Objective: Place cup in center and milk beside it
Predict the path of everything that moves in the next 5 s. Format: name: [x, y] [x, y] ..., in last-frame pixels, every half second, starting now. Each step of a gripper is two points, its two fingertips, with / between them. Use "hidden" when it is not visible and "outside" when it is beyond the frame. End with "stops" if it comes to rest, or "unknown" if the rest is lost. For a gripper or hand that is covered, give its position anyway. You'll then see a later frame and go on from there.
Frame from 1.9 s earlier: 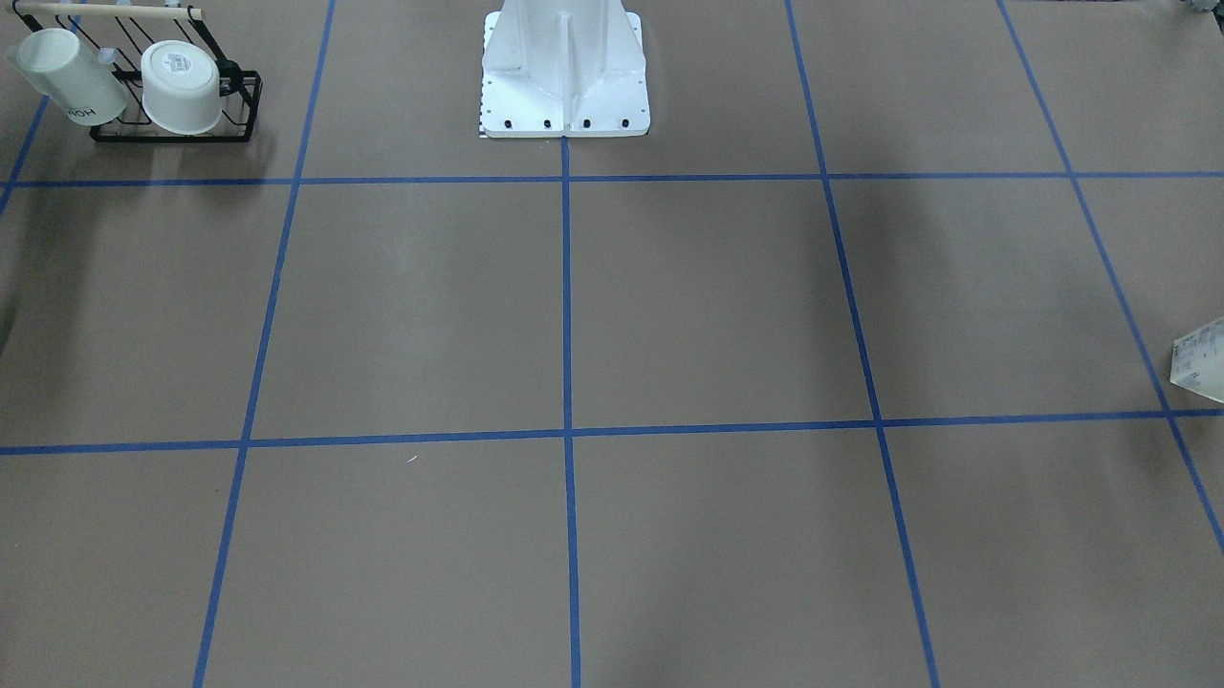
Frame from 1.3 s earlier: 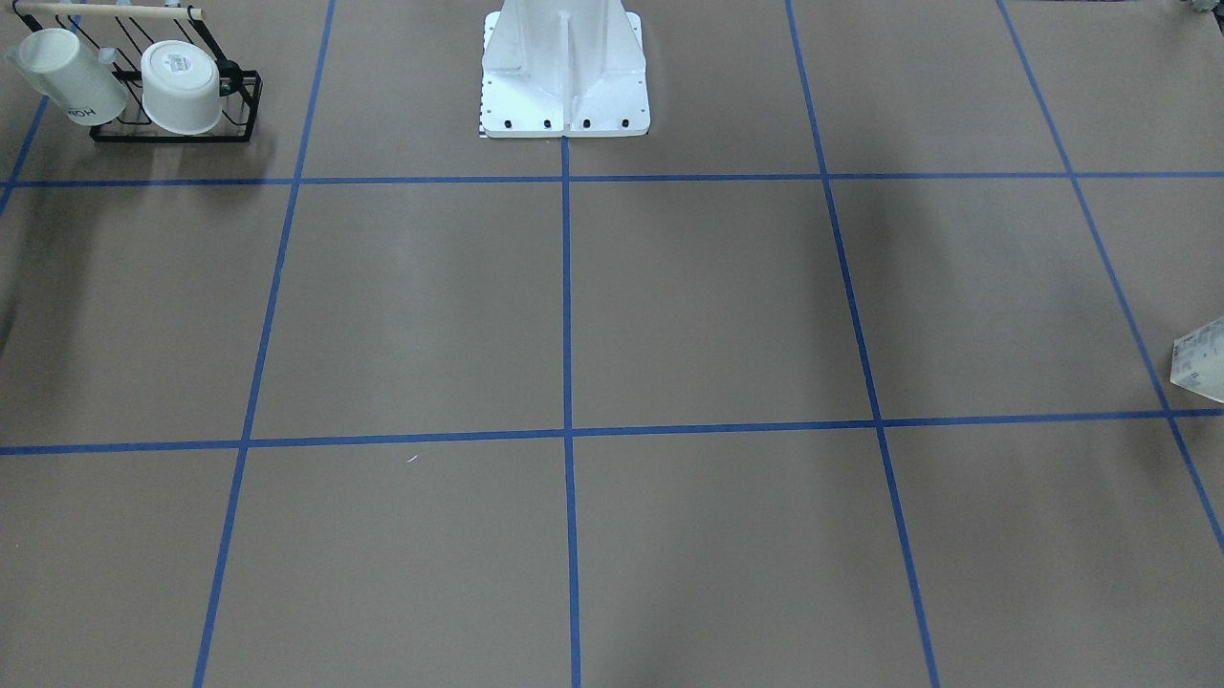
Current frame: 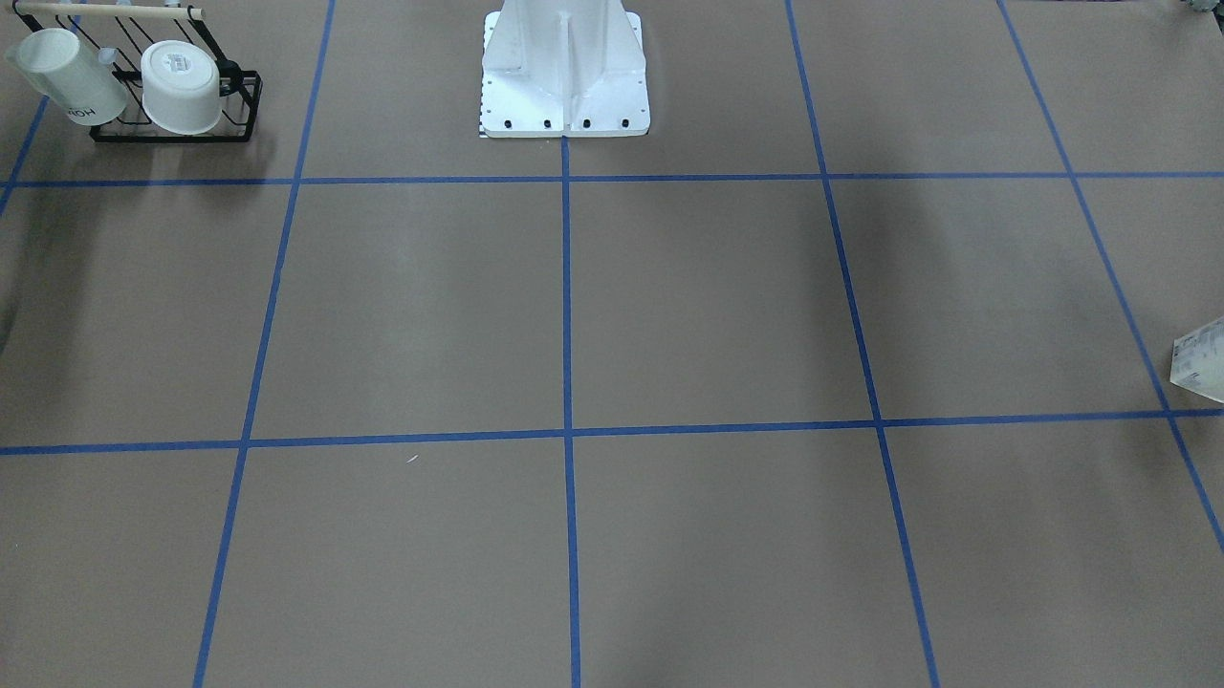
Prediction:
white cup: hidden hidden hidden hidden hidden hidden [2, 361] [31, 370] [223, 380] [416, 390] [555, 398]

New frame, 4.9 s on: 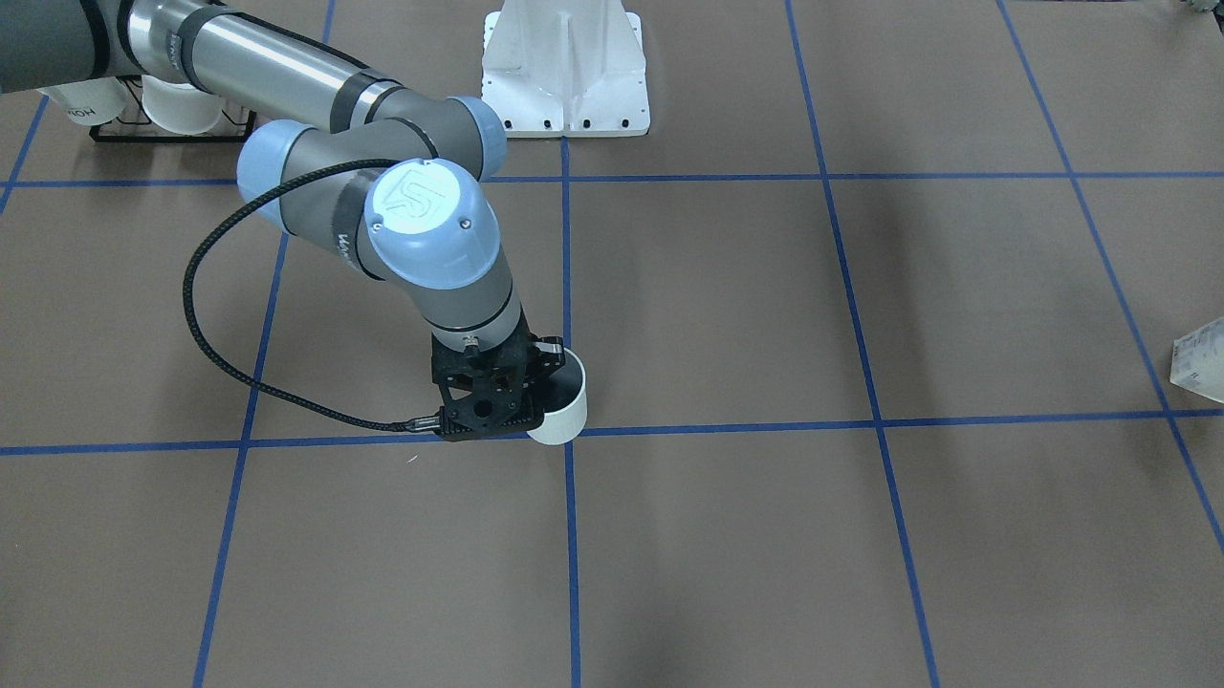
left gripper: [551, 376]/[547, 357] [561, 382]/[557, 362] [508, 389]/[508, 367] [445, 396]/[449, 371] [382, 403]/[390, 375] [374, 403]/[382, 374] [366, 403]/[373, 373] [362, 404]/[370, 373] [361, 405]/[368, 374] [357, 405]/[365, 375] [341, 405]/[348, 376]

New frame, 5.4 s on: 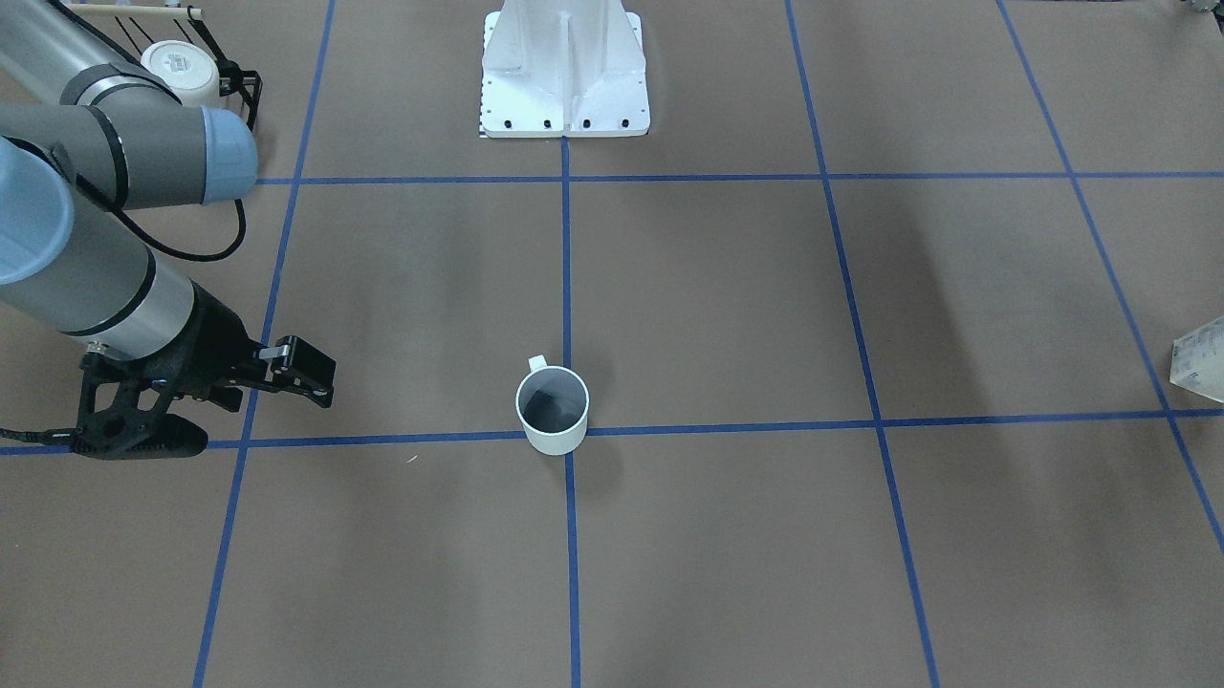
blue and white milk carton: [1205, 361] [1196, 360] [1170, 355] [913, 358] [727, 373] [650, 394] [618, 403] stops
left gripper: [327, 405]/[333, 376] [251, 414]/[252, 384] [152, 414]/[148, 382] outside outside outside outside outside outside outside outside
right gripper: outside outside outside [773, 317]/[826, 333] [722, 330]/[776, 343] [634, 352]/[688, 363] [660, 346]/[723, 354] [772, 319]/[850, 323] [851, 300]/[941, 302] outside outside

